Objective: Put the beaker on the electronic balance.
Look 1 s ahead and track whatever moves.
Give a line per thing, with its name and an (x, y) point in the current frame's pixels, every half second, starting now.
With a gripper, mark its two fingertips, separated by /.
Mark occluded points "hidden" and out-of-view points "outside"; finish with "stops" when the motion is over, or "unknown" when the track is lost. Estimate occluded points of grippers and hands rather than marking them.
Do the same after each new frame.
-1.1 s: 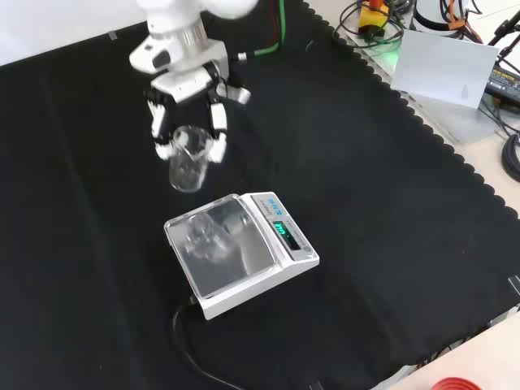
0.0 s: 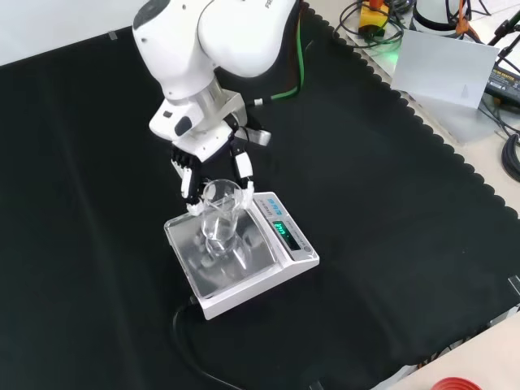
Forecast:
clear glass beaker: (220, 211) (227, 214) (208, 228)
robot gripper: (197, 209)/(244, 202) (204, 212)/(249, 202) (172, 213)/(240, 204)

